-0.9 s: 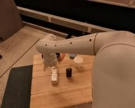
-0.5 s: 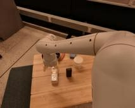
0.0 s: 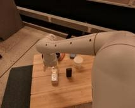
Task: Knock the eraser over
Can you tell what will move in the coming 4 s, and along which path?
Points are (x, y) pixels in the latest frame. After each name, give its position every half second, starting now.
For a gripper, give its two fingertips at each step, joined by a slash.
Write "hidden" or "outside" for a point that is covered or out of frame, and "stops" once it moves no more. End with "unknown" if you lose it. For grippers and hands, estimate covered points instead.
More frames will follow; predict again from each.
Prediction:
robot's right gripper: (46, 71)/(59, 70) (46, 71)/(59, 70) (46, 71)/(59, 70) (46, 71)/(59, 70) (46, 71)/(59, 70) (47, 71)/(60, 71) (51, 73)/(63, 75) (56, 76)/(68, 78) (57, 72)/(69, 72)

